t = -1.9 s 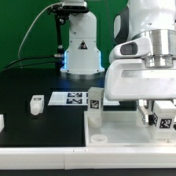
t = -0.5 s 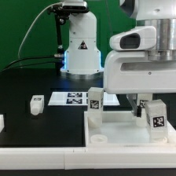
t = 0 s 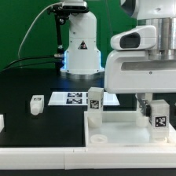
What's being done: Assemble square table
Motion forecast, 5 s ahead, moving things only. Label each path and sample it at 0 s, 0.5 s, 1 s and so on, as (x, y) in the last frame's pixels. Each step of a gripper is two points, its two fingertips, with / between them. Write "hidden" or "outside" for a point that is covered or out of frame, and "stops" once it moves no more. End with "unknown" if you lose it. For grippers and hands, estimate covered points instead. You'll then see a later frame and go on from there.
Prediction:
gripper: (148, 116)/(174, 115) (152, 115)/(168, 117) (155, 115)/(161, 119) (152, 114)/(168, 120) (146, 116)/outside (147, 117)/outside (153, 117)/(168, 119) (153, 117)/(159, 121) (150, 115)/(162, 123) (149, 114)/(163, 125) (160, 113)/outside

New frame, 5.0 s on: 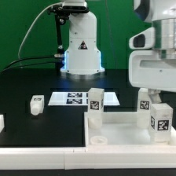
white table leg: (161, 125) (162, 125) (163, 125) (166, 124) (163, 125) (161, 126) stops
gripper: (160, 113)/outside (154, 115)/outside (153, 117)/outside (160, 117)/outside (155, 118)/(171, 121) (154, 117)/(162, 122) (146, 115)/outside (144, 117)/outside (155, 118)/outside (155, 118)/(171, 121) (157, 117)/(163, 121)

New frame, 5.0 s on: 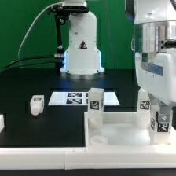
gripper: (157, 117)/(163, 121) (153, 115)/(174, 122) (144, 117)/outside (147, 118)/outside (152, 118)/(166, 121) (157, 116)/(159, 121) (157, 117)/(155, 122) (146, 98)/(145, 105) (142, 95)/(141, 102) (139, 96)/(140, 103) (119, 82)/(126, 86)

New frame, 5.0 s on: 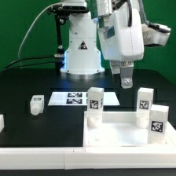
white table leg: (37, 105) (37, 105) (37, 105) (37, 105) (37, 105) (37, 105) (37, 105) (40, 101) (43, 97) (47, 94) (51, 94)
gripper: (119, 82)/(126, 86) (97, 83)/(114, 84) (75, 82)/(96, 83) (49, 86)/(73, 86) (38, 87)/(67, 86) (24, 96)/(50, 96) (28, 98)/(53, 98) (30, 103)/(53, 104) (36, 103)/(47, 103) (36, 95)/(45, 92) (41, 97)/(48, 93)

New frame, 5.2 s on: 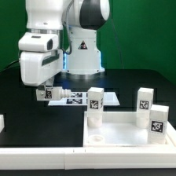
white table leg: (52, 94) (51, 96) (49, 96) (48, 101) (48, 103) stops
gripper: (44, 96)/(48, 93) (42, 97)/(42, 93) (48, 99)/(43, 95) (47, 105)/(39, 101) (49, 107)/(35, 98) (48, 100)/(46, 89) (44, 102)/(51, 92) (31, 97)/(53, 92) (29, 95)/(55, 93) (26, 95)/(49, 97) (31, 93)/(50, 96)

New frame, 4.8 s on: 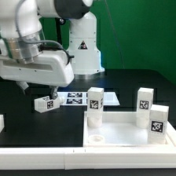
white table leg: (49, 104) (49, 104) (49, 104) (49, 104) (47, 100) (42, 90) (43, 89) (40, 86) (64, 88) (76, 96) (95, 105)
gripper: (29, 95)/(50, 98) (32, 91)/(48, 94) (35, 93)/(51, 98) (40, 99)/(54, 105) (44, 101)/(50, 103) (35, 86)/(43, 86) (34, 86)/(43, 85) (37, 79)/(49, 77) (59, 80)/(75, 79) (69, 84)/(84, 83) (89, 97)/(105, 96)

